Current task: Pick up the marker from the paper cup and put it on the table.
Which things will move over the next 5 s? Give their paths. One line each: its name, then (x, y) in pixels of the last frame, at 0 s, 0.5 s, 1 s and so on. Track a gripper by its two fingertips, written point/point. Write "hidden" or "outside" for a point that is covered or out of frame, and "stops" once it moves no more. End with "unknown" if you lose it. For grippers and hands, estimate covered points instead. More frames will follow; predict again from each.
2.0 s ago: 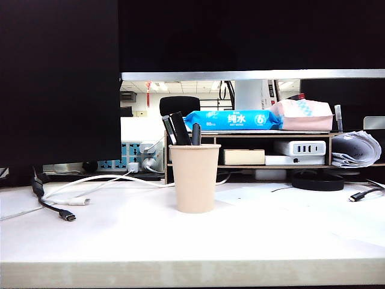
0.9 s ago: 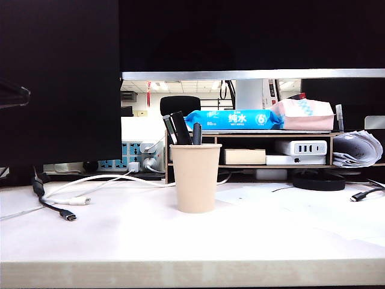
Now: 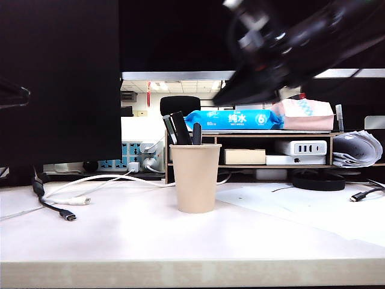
black marker: (189, 160) (189, 160) (189, 160) (189, 160) (189, 160) (189, 160) (189, 160) (188, 160) (189, 140) (192, 92) (246, 65)
robot's right gripper: (210, 101)/(211, 101) (181, 96)/(188, 98) (176, 104)/(188, 102) (173, 109)/(184, 106) (170, 114)/(181, 111) (171, 115)/(181, 112) (171, 117)/(181, 114) (173, 117)/(179, 115) (174, 99)/(180, 98) (183, 49)/(188, 49) outside/(250, 0)

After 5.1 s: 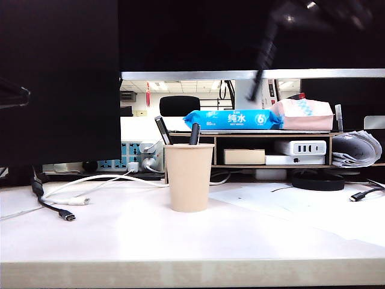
black marker: (263, 58) (255, 126) (240, 196) (229, 197) (226, 197) stops
robot's left gripper: (28, 96)/(28, 96) (28, 96)/(28, 96) (28, 96)/(28, 96) (28, 96)/(28, 96) (28, 96)/(28, 96) (17, 101)/(17, 101) outside outside stops
robot's right gripper: (274, 18)/(279, 22) (266, 119)/(271, 125) (263, 153)/(272, 165) (257, 139)/(260, 146) (269, 48)/(270, 50) (365, 23)/(367, 24) (373, 30)/(375, 31) (369, 58)/(371, 59) (361, 88)/(363, 88) (364, 68)/(366, 69) outside

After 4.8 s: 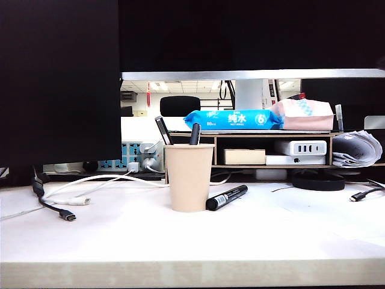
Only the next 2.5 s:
robot's right gripper: (381, 57)/(383, 58) outside outside outside outside outside

